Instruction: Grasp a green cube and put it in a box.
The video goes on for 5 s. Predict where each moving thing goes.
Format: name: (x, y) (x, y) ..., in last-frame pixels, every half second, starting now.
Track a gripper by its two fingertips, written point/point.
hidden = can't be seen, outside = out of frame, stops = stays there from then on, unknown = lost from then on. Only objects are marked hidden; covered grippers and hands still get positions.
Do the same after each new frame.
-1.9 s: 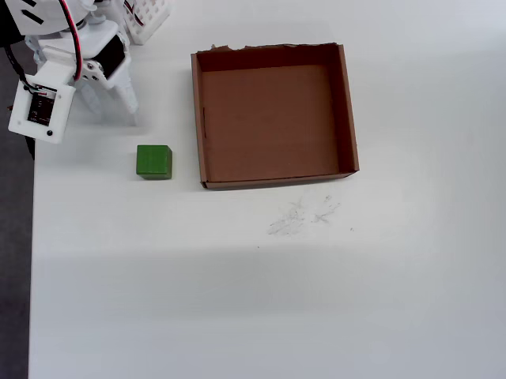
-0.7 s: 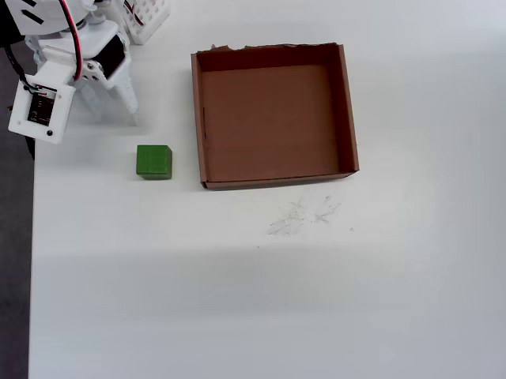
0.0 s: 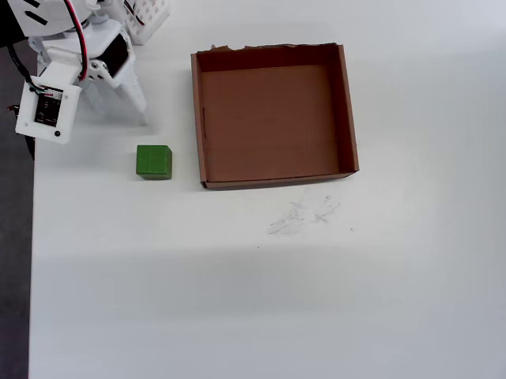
green cube: (154, 162) (154, 162) (154, 162) (154, 162) (154, 162) (153, 163) (151, 163) (151, 162) (160, 158) (199, 144) (238, 129)
gripper: (102, 116)/(121, 120) (99, 141)/(131, 148) (116, 181)/(155, 188) (127, 187)/(164, 192) (137, 185)/(165, 188) (139, 183)/(155, 184) (140, 179)/(150, 180) (138, 179)/(148, 180) (139, 180)/(149, 181) (176, 163)/(187, 164) (242, 142)/(253, 141)

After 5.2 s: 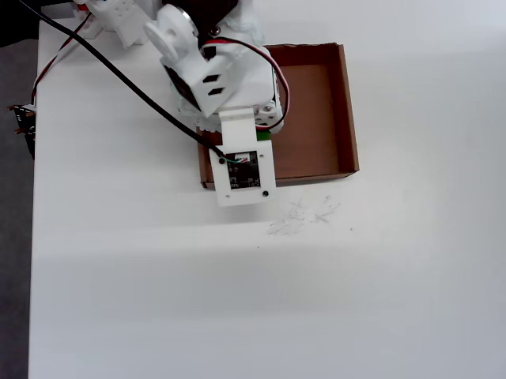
gripper: (245, 141)/(255, 140) (243, 141)/(267, 138) (184, 150)/(217, 153) (118, 120)/(137, 121) (118, 112)/(132, 112) (117, 114)/(129, 114) (111, 114)/(122, 115) stops

